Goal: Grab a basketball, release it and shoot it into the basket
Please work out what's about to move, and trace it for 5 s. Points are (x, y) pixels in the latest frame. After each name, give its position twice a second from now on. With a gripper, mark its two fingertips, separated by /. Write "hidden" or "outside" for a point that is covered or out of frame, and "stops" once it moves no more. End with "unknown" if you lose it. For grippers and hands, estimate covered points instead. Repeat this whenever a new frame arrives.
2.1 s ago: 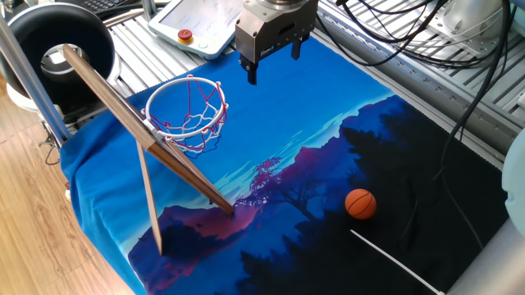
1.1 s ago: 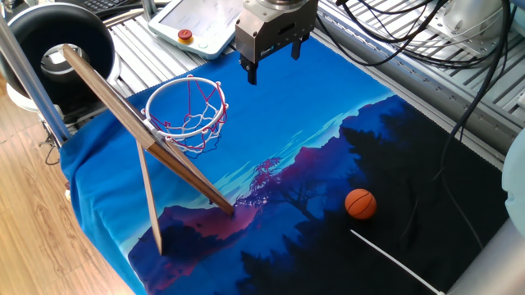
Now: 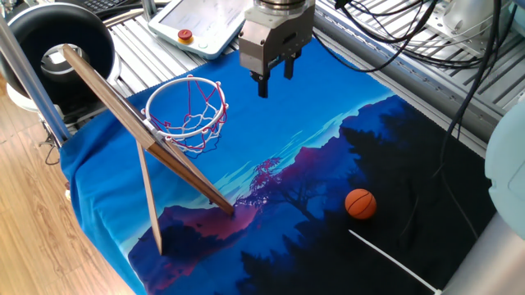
gripper: (274, 88)/(276, 86) (275, 87)/(277, 85) (275, 81)/(277, 79) (266, 81)/(268, 79) (268, 79)/(270, 77) (248, 68)/(250, 67) (237, 63)/(240, 62) (259, 91)/(261, 89) (308, 142)/(309, 140) (328, 157)/(330, 155) (317, 153)/(319, 151)

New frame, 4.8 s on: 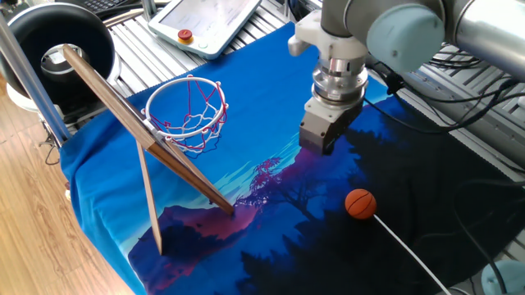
small orange basketball: (361, 204) (361, 204) (361, 204) (361, 204) (361, 204) (361, 204) (361, 204) (361, 204) (363, 205) (363, 204) (350, 188)
gripper: (325, 154)/(327, 152) (320, 160)/(322, 158) (346, 183)/(352, 169) (344, 196)/(355, 167) (348, 209)/(360, 179) (354, 214)/(369, 184) (353, 219)/(372, 191) (345, 214)/(360, 194) (350, 217)/(365, 197) (355, 215)/(365, 200) (358, 208)/(362, 203)

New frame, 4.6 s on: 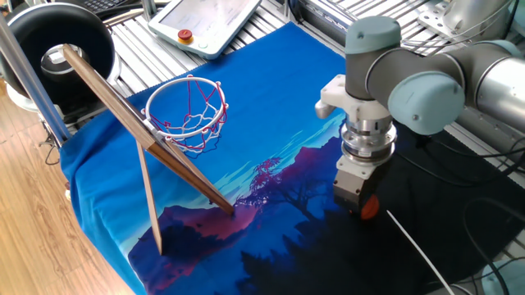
small orange basketball: (363, 204) (346, 184) (329, 163) (317, 144) (313, 135) (313, 132) (315, 131) (294, 112) (267, 89) (231, 75) (194, 65)
gripper: (355, 214)/(365, 200) (358, 205)/(360, 202) (337, 176)/(339, 174) (313, 149)/(314, 147) (310, 140)/(312, 138) (309, 136)/(311, 134) (315, 135)/(317, 133) (295, 116)/(297, 114) (278, 81)/(279, 79) (230, 77)/(232, 76) (184, 66)/(186, 65)

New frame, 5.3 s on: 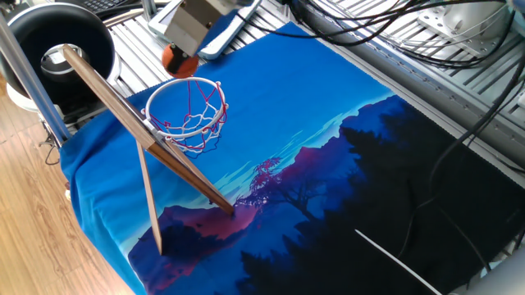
small orange basketball: (180, 61) (180, 76) (184, 88) (188, 92) (254, 93) (335, 92) (337, 114) (302, 150) (264, 193) (254, 230) (264, 257)
gripper: (177, 61)/(179, 60) (171, 74)/(173, 72) (180, 88)/(182, 87) (185, 94)/(186, 92) (184, 99)/(192, 88) (189, 104)/(204, 84) (228, 95)/(239, 79) (273, 93)/(281, 76) (300, 125)/(305, 113) (304, 140)/(306, 137) (309, 142)/(310, 140)

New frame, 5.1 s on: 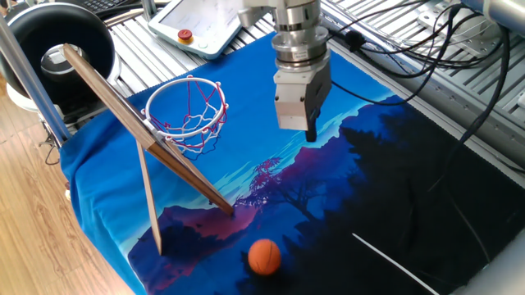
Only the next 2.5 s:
small orange basketball: (264, 257) (259, 281) (252, 293) (250, 293) (254, 293) (258, 292)
gripper: (310, 141)/(311, 139) (304, 135)/(305, 133) (294, 126)/(295, 124) (291, 120)/(292, 118) (292, 119)/(293, 117) (285, 119)/(287, 117)

